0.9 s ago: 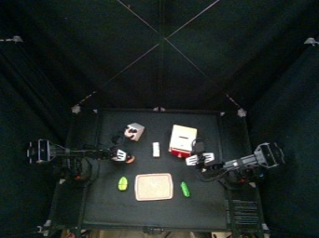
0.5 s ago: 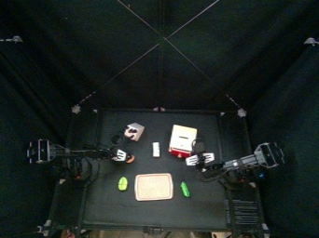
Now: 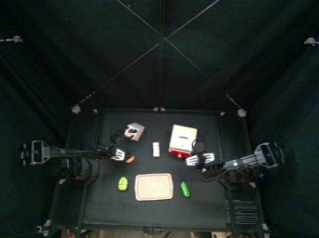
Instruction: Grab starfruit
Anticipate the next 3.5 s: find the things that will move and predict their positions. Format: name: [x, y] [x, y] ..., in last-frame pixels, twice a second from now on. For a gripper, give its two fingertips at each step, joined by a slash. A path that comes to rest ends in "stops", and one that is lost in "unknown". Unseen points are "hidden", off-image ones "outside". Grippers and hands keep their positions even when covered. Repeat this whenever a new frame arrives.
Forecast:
left gripper: [130, 157]/[130, 155] [134, 158]/[134, 155] [135, 172]/[137, 164] [128, 183]/[133, 173] [122, 187]/[129, 178] [120, 187]/[127, 179] [122, 187]/[127, 179] [123, 187]/[128, 180]

